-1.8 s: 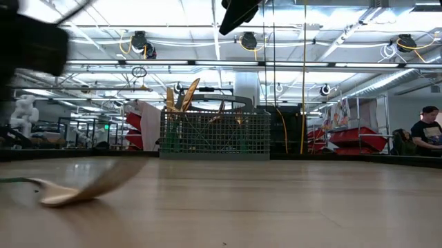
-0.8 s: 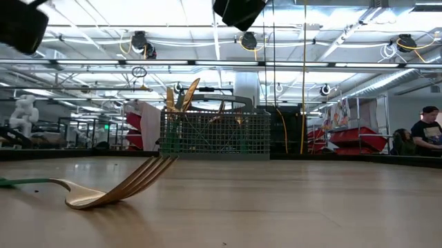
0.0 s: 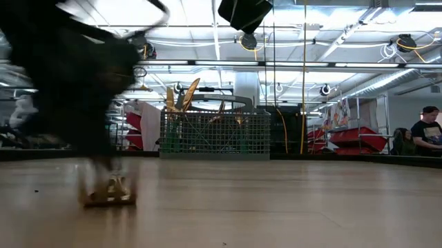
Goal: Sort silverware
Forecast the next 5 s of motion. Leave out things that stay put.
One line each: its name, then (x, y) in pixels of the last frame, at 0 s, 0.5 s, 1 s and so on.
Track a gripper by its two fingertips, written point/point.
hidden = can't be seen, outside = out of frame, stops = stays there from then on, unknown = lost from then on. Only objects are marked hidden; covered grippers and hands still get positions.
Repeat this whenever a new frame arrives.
gold fork with green handle: (108, 187) (107, 184) (107, 184) (107, 184) (107, 184) (106, 183) (107, 152) (142, 101) (186, 45) (212, 55) (239, 65)
robot's left gripper: (108, 169)/(108, 169) (165, 136)/(165, 136) (50, 89)/(50, 89) (22, 90)/(22, 90) (17, 91)/(17, 91) (15, 90)/(15, 90) (11, 89)/(11, 89) (19, 88)/(19, 88) (30, 86)/(30, 86) (36, 85)/(36, 85) (51, 80)/(51, 80)
robot's right gripper: (246, 2)/(234, 23) outside/(244, 20) (195, 63)/(176, 69) (156, 128)/(134, 117) (147, 163)/(121, 148) (169, 206)/(155, 198) (158, 178)/(158, 178) (139, 80)/(139, 80) (181, 43)/(181, 43) (209, 40)/(209, 40) (237, 65)/(237, 65)

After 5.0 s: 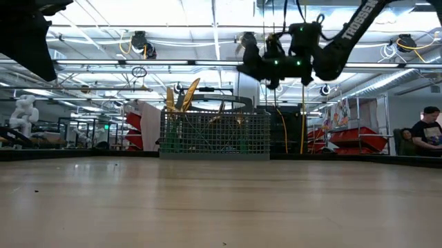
gold fork with green handle: (239, 65) (237, 90) (233, 112) (229, 123) stops
robot's left gripper: (51, 80)/(51, 80) (52, 79)/(52, 79) (51, 84)/(51, 84) (51, 84)/(51, 84) (84, 60)/(85, 60) outside outside outside (86, 19)/(86, 18) (92, 45)/(92, 44) (90, 68)/(90, 67)
robot's right gripper: (237, 65)/(237, 65) (239, 83)/(239, 83) (240, 97)/(240, 97) (238, 94)/(242, 98) (248, 37)/(250, 45) outside outside outside/(358, 2) (343, 35)/(336, 50) (343, 44)/(335, 57) (350, 36)/(340, 49)

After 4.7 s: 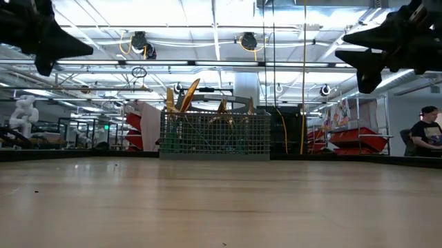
robot's left gripper: (93, 49)/(93, 48) (65, 38)/(64, 37) (55, 32)/(54, 31) stops
robot's right gripper: (342, 39)/(335, 53) (370, 11)/(353, 25) (400, 5)/(374, 21) (399, 18)/(374, 32) stops

